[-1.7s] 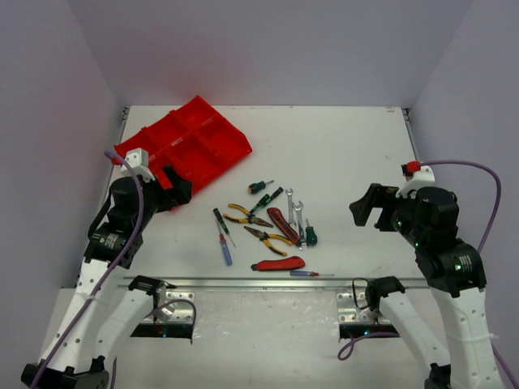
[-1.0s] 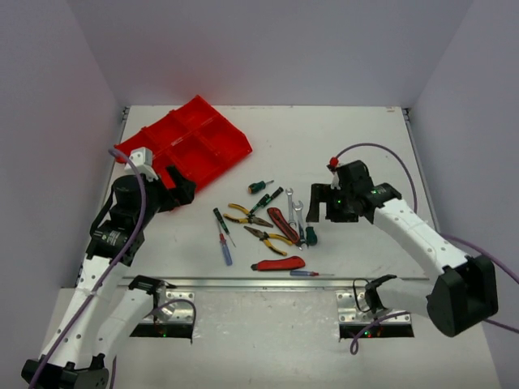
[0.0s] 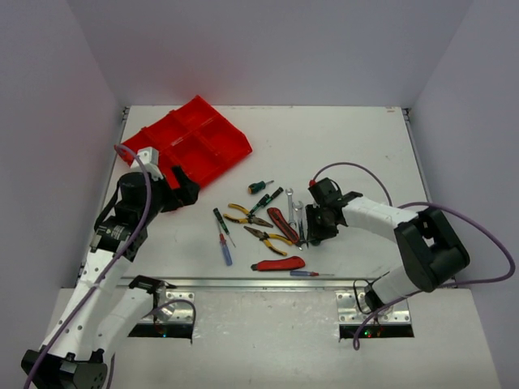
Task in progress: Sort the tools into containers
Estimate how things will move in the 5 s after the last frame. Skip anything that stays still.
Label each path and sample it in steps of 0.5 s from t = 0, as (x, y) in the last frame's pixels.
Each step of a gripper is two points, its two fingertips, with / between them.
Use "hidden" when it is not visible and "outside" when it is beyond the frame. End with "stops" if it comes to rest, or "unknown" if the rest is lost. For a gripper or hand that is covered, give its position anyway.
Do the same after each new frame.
stubby green screwdriver: (312, 234) (292, 220) (279, 213) (271, 209) (264, 199) (139, 155) stops
robot's left gripper: (169, 191)/(197, 187) (220, 193)/(236, 194) (272, 204)/(281, 209) (280, 204)/(280, 204) (209, 144)/(210, 144) (118, 142)/(118, 142) (119, 137)/(119, 137) (119, 155)/(134, 142) (118, 136)/(141, 113) (142, 187)/(170, 176) (149, 189)/(177, 181)
robot's right gripper: (309, 240)/(317, 239) (292, 217)/(297, 215) (278, 224)/(280, 220) (273, 227)/(275, 223) (287, 211)/(309, 206) (301, 227)/(322, 218) (299, 235)/(320, 225) (285, 228)/(307, 221) (258, 172)/(284, 178) (242, 178)/(263, 185) (249, 187)/(261, 191)

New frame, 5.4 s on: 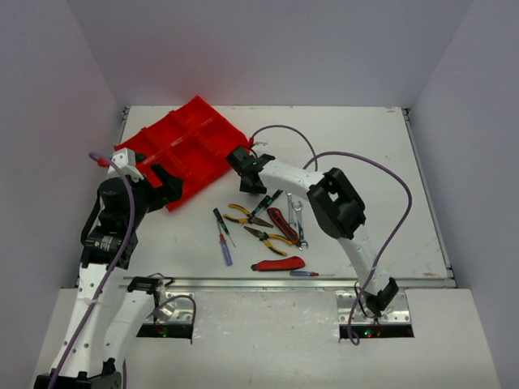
stubby green screwdriver with orange cap: hidden (237, 190) (233, 200) (231, 197) hidden hidden (138, 150) (137, 147) hidden hidden (137, 146)
red and black utility knife: (283, 225) (283, 225) (283, 225) (283, 225) (283, 225) (283, 225) (283, 225) (283, 225) (284, 225) (283, 217) (268, 202)
robot's left gripper: (153, 189)/(181, 182) (208, 194)/(223, 187) (239, 188)/(240, 187) (227, 174)/(227, 174) (117, 128)/(117, 128) (123, 146)/(123, 146) (111, 141)/(132, 120) (153, 185)/(180, 175) (160, 187)/(187, 180) (192, 183)/(212, 178) (260, 189)/(269, 189)
robot's right gripper: (249, 188)/(258, 189) (235, 207)/(241, 200) (233, 215)/(237, 207) (231, 213)/(245, 192) (269, 218)/(293, 204) (277, 230)/(299, 216) (264, 218)/(289, 207) (274, 220)/(293, 211) (282, 228)/(289, 224) (277, 217)/(283, 213) (262, 209)/(267, 205)

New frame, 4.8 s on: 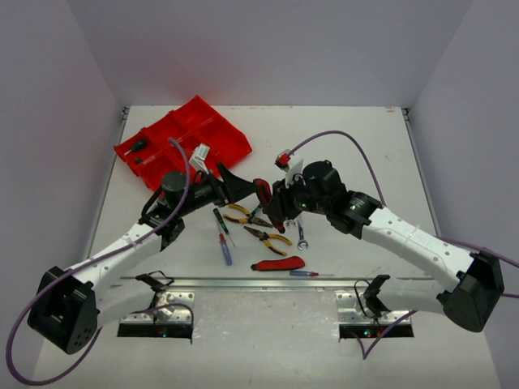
red and black utility knife: (269, 205) (265, 195) hidden (161, 122) (166, 127) (166, 129) (168, 131) stops
robot's left gripper: (246, 189)/(259, 188) (268, 182)/(271, 182) (148, 110)/(150, 108) (148, 106)/(152, 105) (154, 109)/(160, 108) (142, 103)/(167, 94) (146, 162)/(172, 150) (153, 189)/(179, 181) (161, 188)/(188, 183) stops
robot's right gripper: (265, 209)/(270, 205) (257, 210)/(271, 199) (283, 214)/(309, 204) (291, 228)/(316, 219) (288, 234)/(313, 223) (281, 232)/(305, 222) (270, 243)/(286, 226) (275, 272)/(283, 250) (267, 274)/(270, 257) (267, 268)/(267, 261) (263, 261)/(263, 254)

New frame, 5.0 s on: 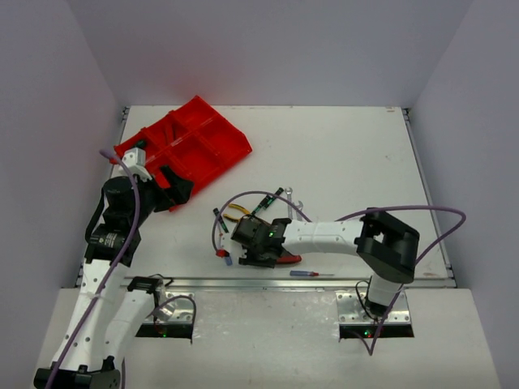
red utility knife: (275, 259) (273, 226) (270, 193) (268, 192) (248, 175) (189, 137) (172, 125) (167, 124) (171, 126) stops
robot's left gripper: (164, 188)/(191, 184) (169, 187)/(194, 184) (235, 195)/(249, 207) (259, 186)/(270, 192) (267, 185)/(269, 186) (169, 123)/(172, 121) (148, 115)/(150, 114) (160, 117)/(162, 117) (146, 114)/(171, 106) (119, 130)/(148, 116) (147, 189)/(174, 181)
robot's right gripper: (264, 263)/(264, 255) (256, 220)/(260, 213) (263, 180)/(270, 177) (260, 182)/(267, 180) (255, 177)/(277, 171) (287, 179)/(315, 171) (292, 206)/(319, 194) (292, 210)/(318, 197) (290, 210)/(316, 198) (281, 231)/(304, 216) (287, 254)/(307, 235)

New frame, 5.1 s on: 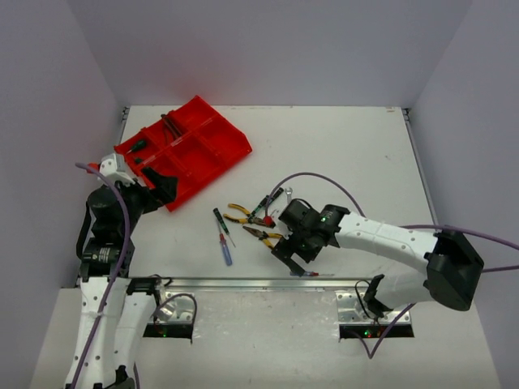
slim blue-handled screwdriver: (309, 274) (309, 274) (309, 274) (309, 274) (305, 271) (287, 241) (244, 164) (228, 156) (235, 174) (236, 176) hidden
robot's left gripper: (148, 187)/(175, 180) (153, 186)/(180, 181) (154, 186)/(181, 181) (154, 186)/(181, 181) (157, 186)/(184, 182) (162, 186)/(189, 183) (156, 184)/(184, 179) (201, 179)/(218, 180) (238, 186)/(243, 192) (241, 183)/(242, 184) (228, 155)/(229, 155)
robot's right gripper: (294, 272)/(310, 249) (299, 274)/(306, 259) (299, 275)/(304, 264) (299, 278)/(303, 269) (301, 274)/(302, 273) (278, 243)/(279, 242) (239, 160)/(240, 160) (230, 164)/(230, 164) (233, 169)/(233, 169) (233, 173)/(233, 172) (256, 162)/(273, 161)

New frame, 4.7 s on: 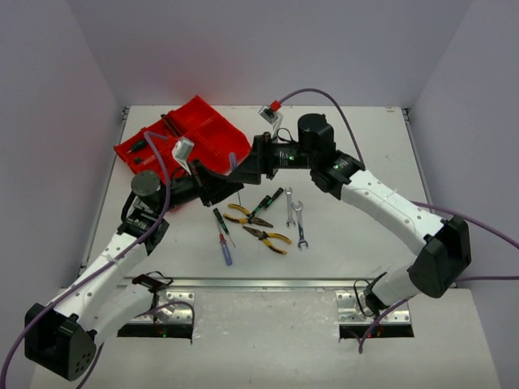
slim blue-handled screwdriver: (236, 175) hidden hidden hidden (191, 121) stops
blue-handled screwdriver: (225, 246) (225, 246) (225, 246) (225, 246) (225, 246) (225, 246) (226, 248) (235, 251) (242, 244) (243, 230) (237, 227)
robot's left gripper: (241, 181)/(242, 182) (212, 119)/(213, 119) (176, 99)/(178, 99) (184, 106)/(188, 106) (177, 84)/(203, 82) (122, 147)/(154, 138) (121, 196)/(150, 183) (126, 194)/(155, 183) (135, 191)/(164, 181) (183, 188)/(204, 186) (227, 205)/(234, 209)
robot's right gripper: (229, 178)/(237, 172) (288, 162)/(308, 161) (301, 213)/(320, 206) (302, 218)/(320, 210) (293, 213)/(313, 210) (222, 224)/(247, 216) (224, 247)/(238, 241) (229, 253)/(232, 251) (243, 247)/(246, 245) (242, 235)/(245, 233) (232, 233)/(234, 231)

